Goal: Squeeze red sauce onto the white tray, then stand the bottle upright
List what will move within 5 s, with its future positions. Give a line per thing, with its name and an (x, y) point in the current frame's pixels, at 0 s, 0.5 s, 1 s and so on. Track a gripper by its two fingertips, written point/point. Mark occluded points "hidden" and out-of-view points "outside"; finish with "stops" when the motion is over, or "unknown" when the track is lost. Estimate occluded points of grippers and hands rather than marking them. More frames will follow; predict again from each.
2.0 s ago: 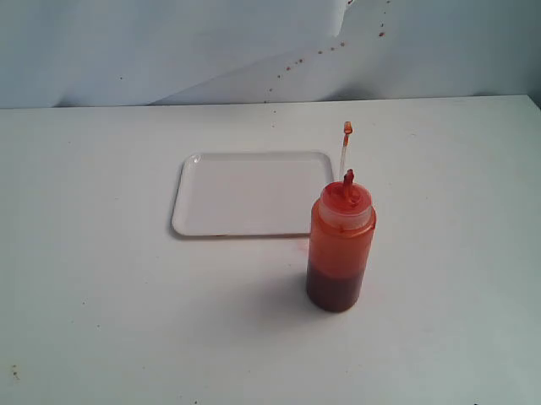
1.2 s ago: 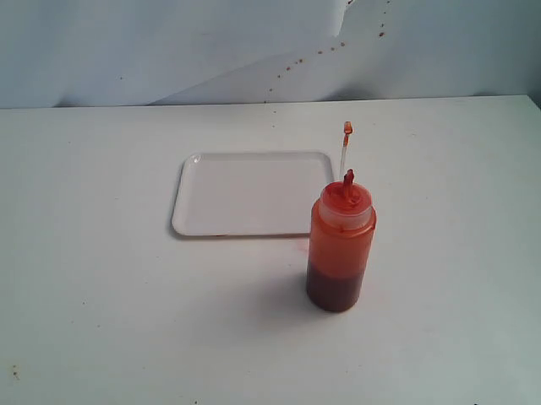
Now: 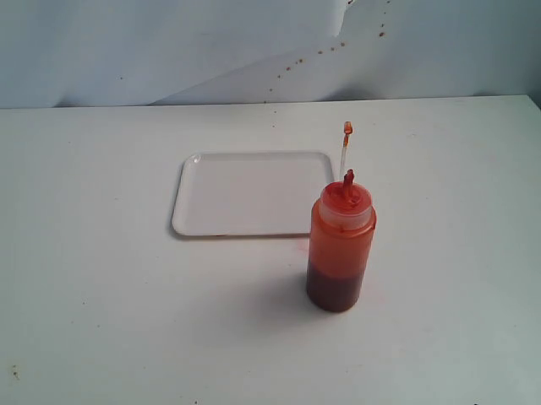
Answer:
robot's left gripper: outside outside outside outside (119, 158)/(120, 159) (159, 195)/(160, 196) (170, 204)/(170, 205) (198, 243)/(198, 244) (207, 267)/(207, 268) (207, 266)/(207, 267) (200, 234)/(213, 294)

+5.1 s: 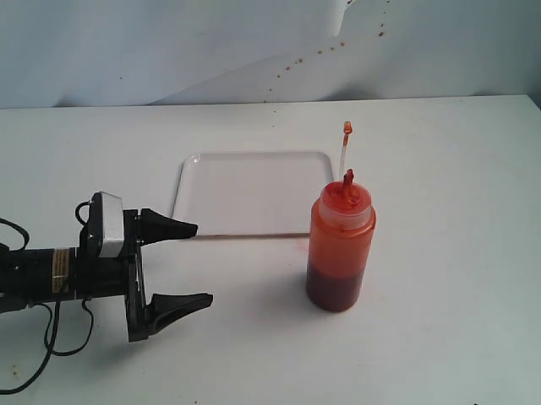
robot's left gripper: (199, 232)/(214, 298) (199, 228)/(218, 289) (264, 209)/(278, 273) (257, 202)/(276, 260) (277, 225)/(288, 283) (313, 238)/(320, 304) (316, 236)/(323, 302) (322, 232)/(330, 298) (341, 241)/(347, 311) (342, 241)/(349, 311) (343, 235)/(352, 304)

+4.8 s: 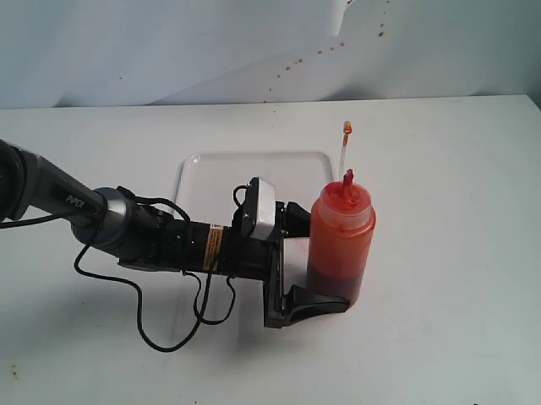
robot's left gripper: (343, 236)/(351, 305) (341, 225)/(354, 291) (352, 240)/(367, 307) (351, 237)/(370, 300) (351, 236)/(371, 299) (357, 233)/(376, 298) (351, 237)/(370, 301) (347, 236)/(369, 296) (347, 237)/(368, 296) (350, 248)/(363, 292) (350, 248)/(363, 293)

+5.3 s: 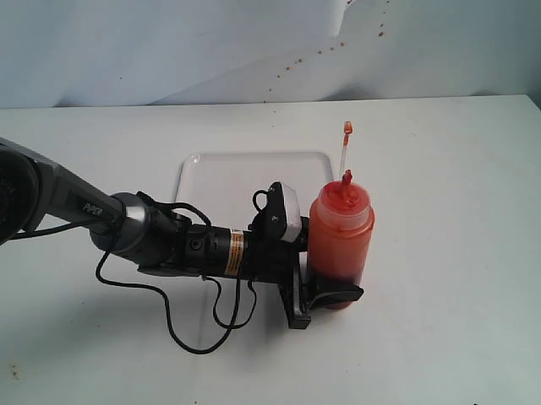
red sauce squeeze bottle: (339, 243) (341, 249) (333, 237) (311, 213) (281, 169) (243, 124) (217, 112) (215, 113) (215, 113) (213, 113) (208, 112)
robot's left gripper: (351, 250)/(363, 294) (355, 251)/(360, 302) (353, 252)/(357, 304) (328, 212)/(331, 263) (277, 175)/(290, 219) (236, 129)/(255, 168) (216, 129)/(236, 166) (216, 128)/(235, 166) (216, 128)/(235, 166) (216, 128)/(235, 166) (197, 124)/(219, 160)

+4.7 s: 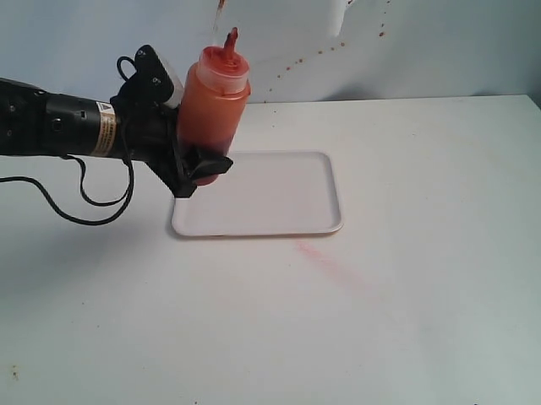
red sauce squeeze bottle: (211, 113) (205, 111) (202, 117) (201, 129) (200, 96) (198, 63) (193, 63) (188, 70) (190, 76) (199, 82) (214, 87)
robot's left gripper: (210, 127)/(230, 164) (197, 123)/(219, 161) (190, 128)/(212, 165) (185, 131)/(202, 172) (164, 72)/(179, 118) (163, 29)/(166, 80) (164, 17)/(155, 66) (162, 17)/(144, 61) (160, 17)/(136, 58) (189, 24)/(158, 59) (205, 29)/(171, 60)
robot's right gripper: outside outside (476, 138)/(476, 138) (430, 60)/(430, 60) (406, 35)/(406, 35) (384, 87)/(384, 87) (384, 84)/(384, 84) (282, 31)/outside (240, 45)/(277, 40) (243, 85)/(271, 71) (217, 97)/(245, 66)

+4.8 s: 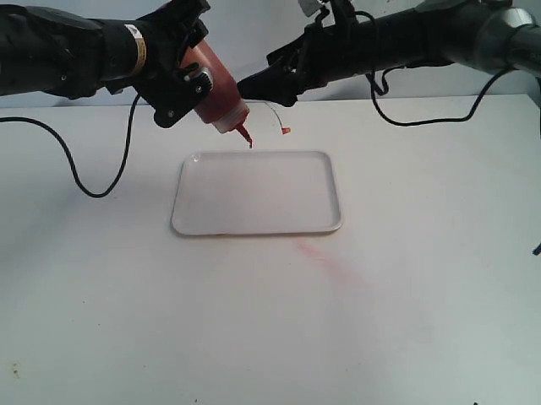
red sauce squeeze bottle: (212, 86) (216, 88) (222, 92) (229, 92) (232, 89) (234, 90) (236, 91) (238, 93) (240, 94) stops
robot's left gripper: (202, 28)/(169, 60) (208, 31)/(175, 62) (216, 34)/(183, 65) (221, 36)/(188, 66) (226, 35)/(195, 68) (227, 34)/(195, 67) (227, 34)/(195, 67) (231, 36)/(198, 67) stops
robot's right gripper: (238, 91)/(265, 66) (209, 96)/(240, 69) (209, 104)/(238, 75) (215, 118)/(243, 88) (215, 122)/(238, 98) (214, 121)/(236, 99) (214, 120)/(236, 99) (218, 124)/(250, 91) (210, 104)/(244, 71) (199, 108)/(227, 81) (203, 105)/(227, 83)

